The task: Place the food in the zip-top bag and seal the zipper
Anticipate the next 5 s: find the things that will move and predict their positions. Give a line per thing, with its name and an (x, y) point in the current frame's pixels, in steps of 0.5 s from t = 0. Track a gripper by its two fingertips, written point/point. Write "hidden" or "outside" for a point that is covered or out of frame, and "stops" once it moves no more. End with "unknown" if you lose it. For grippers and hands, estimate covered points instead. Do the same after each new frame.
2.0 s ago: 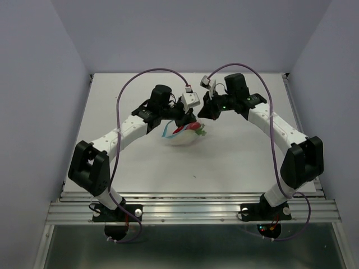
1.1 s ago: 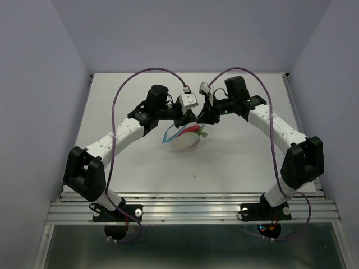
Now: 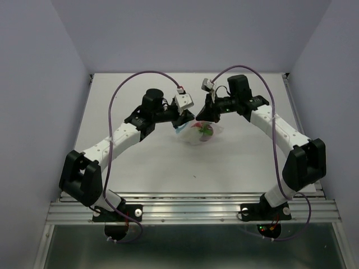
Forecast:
clear zip-top bag with blue zipper: (199, 133) (196, 134) (193, 135) (192, 136) stops
purple onion: (206, 133) (204, 135) (202, 136) (201, 139) stops
robot's left gripper: (193, 116)/(194, 117) (191, 115)/(192, 116) (189, 119)/(190, 120) (199, 120)/(199, 121) stops
robot's right gripper: (196, 118)/(196, 118) (202, 108)/(202, 108) (202, 116)/(203, 114) (199, 119)/(200, 116) (197, 120)/(198, 118) (196, 119)/(196, 119) (198, 114)/(198, 114) (206, 111)/(206, 111) (198, 122)/(199, 119) (197, 120)/(197, 120) (199, 118)/(199, 118)

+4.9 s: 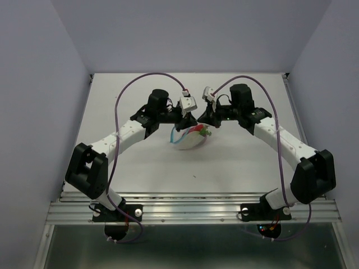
clear zip-top bag with blue zipper: (190, 137) (190, 136) (190, 137) (189, 135) (195, 134) (204, 133) (201, 134) (199, 137) (201, 145) stops
white radish with green leaves: (191, 140) (191, 139) (191, 139) (190, 138) (194, 135) (200, 132) (197, 134) (195, 138) (197, 145) (199, 147) (200, 147)
red chili pepper: (196, 128) (197, 128) (196, 128) (196, 128) (201, 128) (208, 129) (207, 131) (207, 135) (209, 145) (211, 146) (213, 146)
purple onion: (200, 140) (200, 140) (200, 140) (199, 139) (201, 139) (205, 139) (201, 142) (200, 146) (206, 152) stops
robot's left gripper: (198, 122)/(198, 124) (198, 121)/(198, 122) (198, 121)/(198, 122) (198, 122)/(198, 123) (197, 116)/(198, 117) (195, 118)/(195, 121) (188, 121)/(191, 127) (193, 120)/(196, 130) (198, 135)/(198, 135) (203, 139)/(203, 139) (202, 138)/(202, 138)
robot's right gripper: (197, 120)/(197, 120) (200, 118)/(202, 113) (196, 123)/(198, 118) (198, 122)/(198, 122) (200, 115)/(200, 115) (199, 116)/(199, 116) (200, 107)/(200, 107) (200, 124)/(200, 124) (205, 139)/(205, 138) (208, 140)/(212, 137) (210, 142)/(213, 139)

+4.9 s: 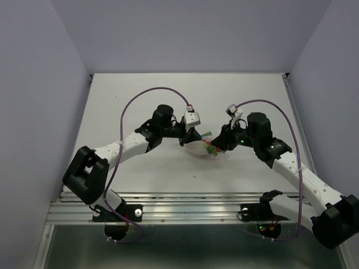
clear zip-top bag with blue zipper: (204, 146) (203, 146) (203, 145) (203, 146) (204, 147) (204, 148) (204, 148) (204, 148) (210, 150) (213, 151) (214, 153)
white radish with green leaves: (200, 147) (199, 147) (199, 147) (199, 148) (200, 150) (200, 150) (200, 150) (200, 149) (206, 151) (209, 154) (210, 156)
red chili pepper: (213, 146) (213, 144) (213, 143) (213, 146) (213, 148) (213, 148) (213, 148) (212, 146) (219, 146) stops
purple onion: (208, 153) (208, 152) (208, 151) (207, 153) (206, 155) (206, 155) (206, 155) (207, 155) (215, 157) (220, 158) (222, 159)
robot's left gripper: (202, 138)/(202, 138) (202, 137)/(202, 137) (201, 138)/(201, 138) (197, 125)/(202, 144) (202, 119)/(205, 139) (205, 126)/(206, 140) (207, 132)/(207, 139) (207, 135)/(207, 138) (209, 134)/(209, 134) (211, 132)/(211, 132) (205, 140)/(205, 140)
robot's right gripper: (210, 142)/(213, 139) (208, 137)/(210, 135) (208, 135)/(209, 135) (207, 137)/(207, 137) (206, 138)/(206, 138) (206, 139)/(206, 139) (206, 139)/(206, 139) (205, 139)/(205, 139) (210, 133)/(210, 133) (214, 129)/(214, 129) (213, 123)/(213, 123)

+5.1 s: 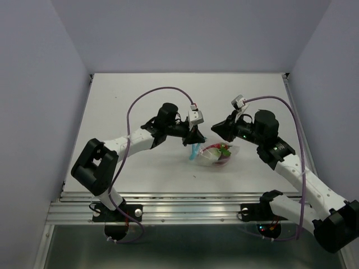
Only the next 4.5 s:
clear zip-top bag with blue zipper: (214, 153) (211, 152) (202, 150) (208, 148) (211, 147) (214, 146) (214, 140) (215, 135) (204, 135) (194, 138)
white radish with green leaves: (210, 156) (208, 155) (198, 153) (203, 149) (205, 149) (207, 149) (208, 144) (207, 138) (201, 139) (190, 138)
red chili pepper: (218, 146) (214, 147) (204, 145) (210, 144) (218, 146) (221, 145) (224, 144) (224, 139) (214, 139) (199, 137)
purple onion: (222, 159) (219, 159) (208, 157) (211, 156) (213, 158) (214, 157) (214, 153) (212, 148) (205, 149) (202, 143)
robot's left gripper: (205, 140)/(205, 140) (206, 137)/(206, 137) (206, 135)/(206, 135) (207, 134)/(207, 134) (208, 131)/(208, 131) (201, 135)/(201, 135) (192, 136)/(192, 136) (187, 135)/(187, 135) (181, 141)/(181, 141) (168, 142)/(184, 144)
robot's right gripper: (211, 127)/(212, 126) (205, 138)/(208, 134) (205, 137)/(207, 134) (207, 133)/(207, 133) (211, 131)/(211, 131) (215, 130)/(215, 130) (222, 117)/(222, 117) (226, 109)/(226, 109) (215, 113)/(215, 113) (204, 111)/(221, 109)

